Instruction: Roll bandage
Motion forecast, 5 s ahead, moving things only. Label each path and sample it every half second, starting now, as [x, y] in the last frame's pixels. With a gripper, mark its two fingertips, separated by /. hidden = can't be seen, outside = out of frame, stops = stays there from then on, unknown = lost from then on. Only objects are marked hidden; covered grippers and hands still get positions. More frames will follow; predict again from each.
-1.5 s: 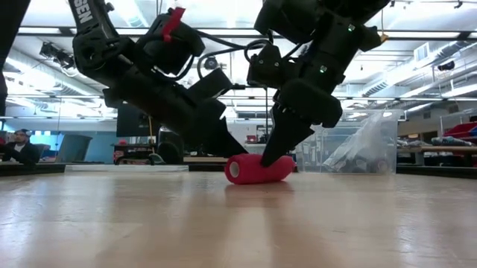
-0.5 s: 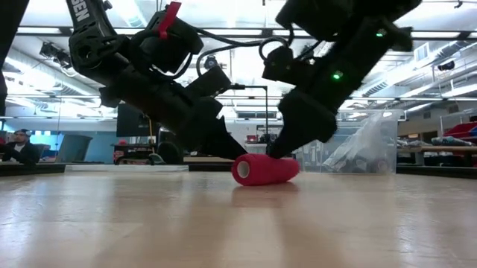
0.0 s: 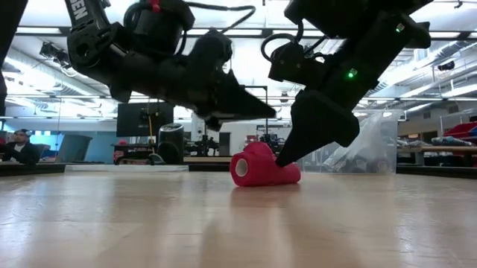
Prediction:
red bandage roll: [264, 169] [261, 169] [259, 170] [256, 169] [253, 168] [252, 168] [258, 170] [262, 170] stops
robot's left gripper: [274, 112]/[274, 112] [253, 155]/[253, 155] [250, 149]/[250, 149] [258, 129]/[258, 129] [251, 173]/[251, 173] [252, 173]/[252, 173] [254, 170]/[254, 170] [274, 128]/[274, 128] [257, 165]/[257, 165] [252, 175]/[252, 175] [227, 124]/[227, 123]
robot's right gripper: [278, 164]/[278, 164] [278, 164]/[278, 164] [279, 166]/[279, 166] [260, 152]/[260, 152] [253, 150]/[253, 150] [245, 140]/[245, 140] [258, 155]/[258, 155] [269, 164]/[269, 164] stops

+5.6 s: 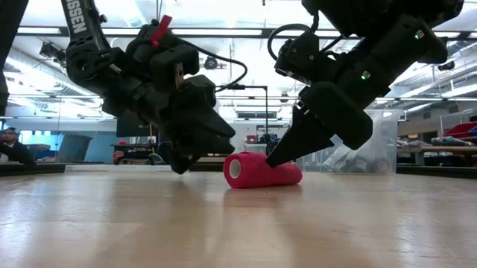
robot's left gripper: [233, 148]/[233, 134] [237, 154]/[238, 140] [250, 159]/[251, 145] [245, 154]/[245, 153] [243, 156]/[243, 156] [238, 156]/[238, 156] [236, 157]/[236, 157] [232, 163]/[232, 162] [225, 177]/[225, 177] [231, 182]/[230, 178] [218, 187]/[215, 182]
robot's right gripper: [269, 165]/[269, 165] [269, 164]/[269, 164] [271, 166]/[271, 166] [271, 166]/[271, 166] [259, 138]/[259, 138] [254, 140]/[256, 140] [264, 156]/[264, 156] [272, 166]/[272, 166] [274, 167]/[274, 167] stops

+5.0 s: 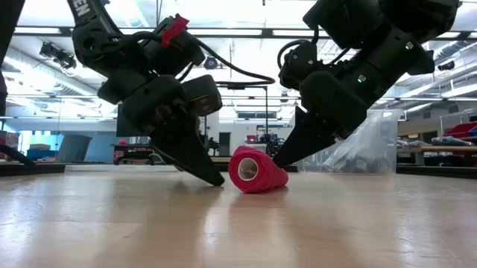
robot's left gripper: [218, 187]/[215, 182] [259, 122]/[259, 114] [248, 169]/[247, 168] [245, 151]/[245, 150] [241, 157]/[241, 157] [242, 157]/[242, 157] [236, 172]/[236, 172] [249, 125]/[249, 125] [245, 165]/[245, 165] [237, 176]/[237, 175] [230, 171]/[228, 167]

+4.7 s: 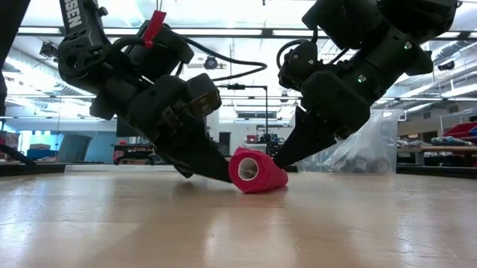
red bandage roll: [256, 171] [256, 171] [257, 173] [257, 173] [257, 173] [258, 173] [261, 173] [275, 172] [278, 172] [274, 171] [274, 172]
robot's left gripper: [235, 179]/[235, 176] [252, 108]/[250, 100] [250, 159]/[250, 158] [245, 166]/[245, 165] [245, 165]/[243, 163] [245, 166]/[242, 163] [245, 167]/[242, 164] [242, 151]/[240, 148] [256, 142]/[256, 141] [254, 161]/[254, 161] [261, 169]/[261, 169]
robot's right gripper: [275, 170]/[275, 170] [275, 170]/[275, 170] [275, 170]/[275, 170] [275, 170]/[275, 170] [266, 157]/[267, 158] [244, 145]/[244, 145] [258, 123]/[258, 124] [289, 158]/[289, 158] [289, 163]/[289, 163] stops

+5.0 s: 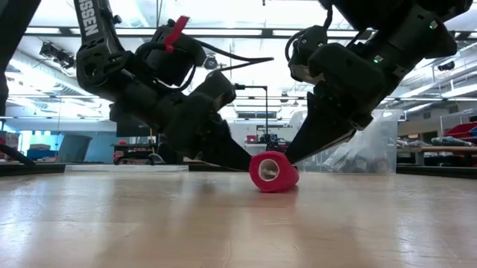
clear plastic zipper bag: hidden hidden hidden hidden hidden hidden [443, 104] [293, 83] [278, 78] [267, 77] [269, 92]
robot's left gripper: [261, 169]/[261, 169] [245, 169]/[245, 168] [231, 142]/[230, 141] [231, 125]/[230, 124] [234, 108]/[232, 106] [234, 95]/[232, 93] [206, 1]/outside outside [223, 7]/outside outside [228, 9]/[228, 9]
robot's right gripper: [285, 163]/[285, 163] [283, 161]/[284, 162] [330, 119]/[326, 128] outside outside outside outside [318, 15]/[318, 15] [287, 9]/[287, 9] [286, 11]/[286, 11] outside/[294, 2]

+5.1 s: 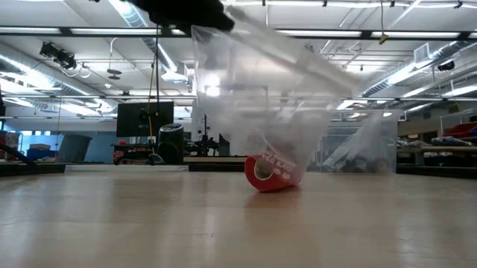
clear plastic zipper bag: [270, 95] [285, 97] [289, 91] [289, 92] [290, 90] [289, 90] [284, 96] [272, 64] [277, 60] [288, 65] [290, 58]
robot's left gripper: [231, 25]/[231, 25] [249, 21]/[249, 21] [253, 13]/[253, 13] [254, 18]/[254, 18] [254, 18]/[254, 18] [255, 15]/[255, 15] [263, 24]/[263, 24] [275, 3]/[275, 3] [276, 2]/[276, 2] [278, 10]/[278, 10] outside
robot's right gripper: outside outside [303, 24]/[303, 24] [302, 18]/[302, 18] [304, 48]/[304, 48] [274, 39]/[274, 39] [267, 61]/[268, 62] [260, 21]/[264, 38] [282, 15]/[282, 16] [266, 36]/[271, 51] [279, 8]/[281, 20]

